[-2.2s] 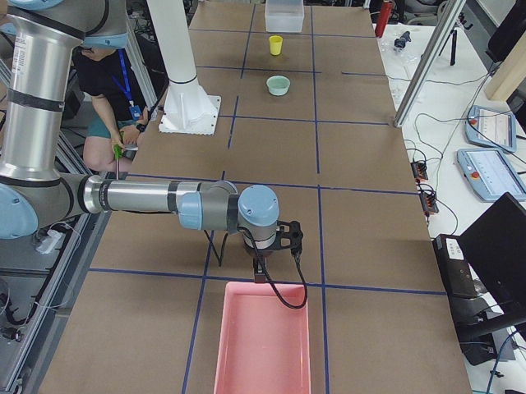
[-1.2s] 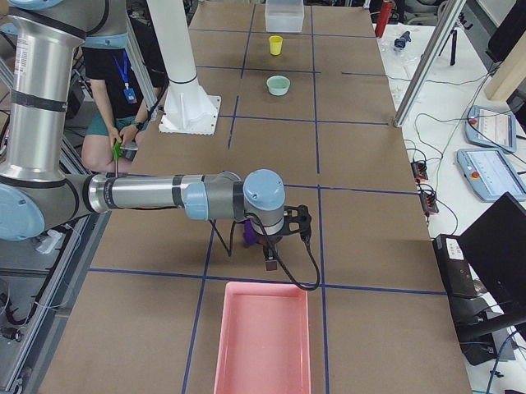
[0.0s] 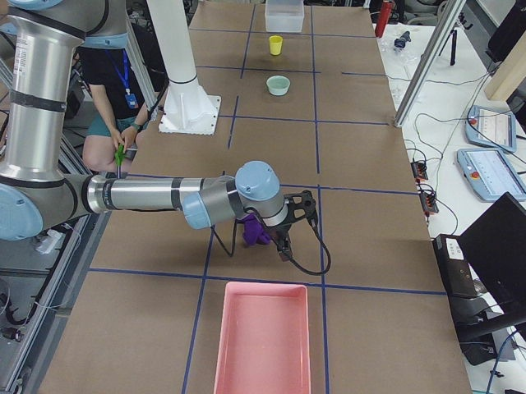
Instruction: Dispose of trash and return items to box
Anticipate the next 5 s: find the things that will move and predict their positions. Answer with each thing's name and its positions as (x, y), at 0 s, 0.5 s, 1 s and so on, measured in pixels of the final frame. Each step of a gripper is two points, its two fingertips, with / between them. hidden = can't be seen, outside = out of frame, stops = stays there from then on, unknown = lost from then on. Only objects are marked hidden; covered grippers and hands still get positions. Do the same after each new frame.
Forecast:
yellow cup: (275, 45) (275, 45) (275, 45) (275, 45) (275, 45) (275, 45) (275, 46) (275, 39) (278, 29) (287, 13) (293, 2)
robot's left gripper: (311, 5)/(303, 12) (293, 25)/(289, 31) (284, 35)/(282, 38) (277, 37)/(276, 39) (277, 37)/(275, 39) (276, 39)/(274, 41) (274, 42)/(273, 44) (274, 39)/(274, 39) (282, 14)/(282, 15) outside outside
robot's right gripper: (282, 228)/(288, 256) (277, 232)/(283, 260) (275, 234)/(280, 262) stops

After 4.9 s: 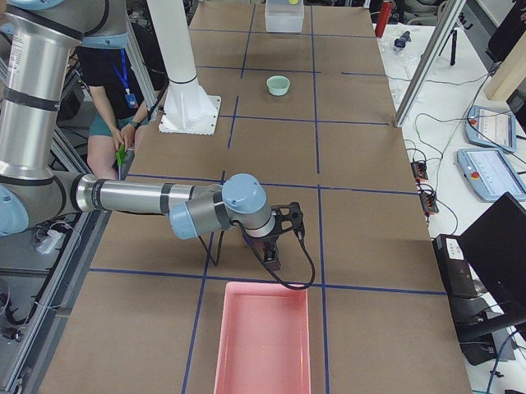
yellow cup: (293, 1) (292, 6) (292, 13) (292, 20) stops
purple cloth: (256, 224) (256, 224) (256, 224) (256, 224) (256, 224) (256, 224) (256, 224) (256, 224) (258, 222) (262, 220) (263, 238)
robot's left gripper: outside (291, 3)/(291, 3) (291, 14)/(291, 14) (292, 14)/(290, 17) (300, 3)/(293, 11) outside outside outside outside outside outside
robot's right gripper: (273, 236)/(278, 264) (273, 236)/(278, 264) (273, 236)/(278, 264) (273, 235)/(278, 264) (280, 215)/(284, 242) (279, 186)/(281, 209) (265, 193)/(267, 213) (260, 204)/(262, 223) (261, 210)/(262, 219) (263, 204)/(263, 204) (267, 212)/(267, 213)

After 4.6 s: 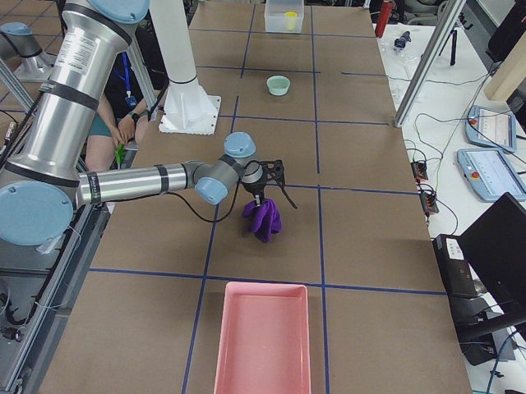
purple cloth: (263, 219) (264, 245) (260, 279) (252, 320) (249, 345) (248, 354) stops
robot's left gripper: outside outside outside outside outside outside outside outside (284, 39)/(284, 43) (271, 72)/(273, 75) (273, 77)/(275, 81)
robot's right gripper: (263, 202)/(263, 203) (266, 222)/(266, 223) (251, 271)/(252, 272) (249, 322)/(249, 324) (257, 314)/(261, 333) (287, 251)/(294, 282) (289, 239)/(296, 268) (289, 239)/(297, 267) (285, 242)/(292, 271) stops

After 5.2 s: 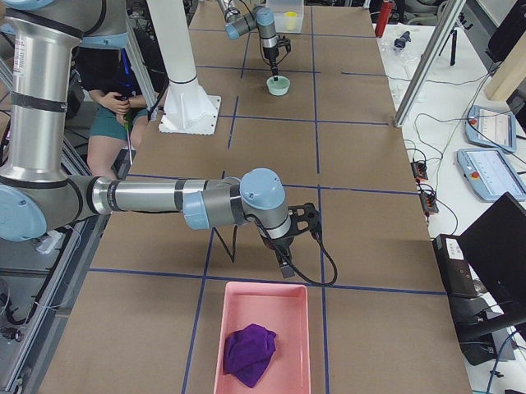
pale green bowl: (278, 85) (283, 80) (288, 72) (298, 36) (305, 5) (298, 2) (289, 3) (285, 5) (287, 9) stops
robot's left gripper: (274, 79)/(275, 83) (276, 82)/(276, 84) (289, 64)/(289, 64) (303, 26)/(303, 26) outside outside outside (284, 0)/(283, 0) outside/(283, 2) outside outside
robot's right gripper: (283, 243)/(290, 272) (282, 243)/(290, 272) (282, 244)/(289, 272) (282, 244)/(289, 272) (281, 244)/(288, 273) (281, 245)/(288, 273) (281, 245)/(288, 274) (281, 244)/(288, 273) (281, 245)/(288, 273) (279, 245)/(285, 274) (271, 248)/(274, 277)

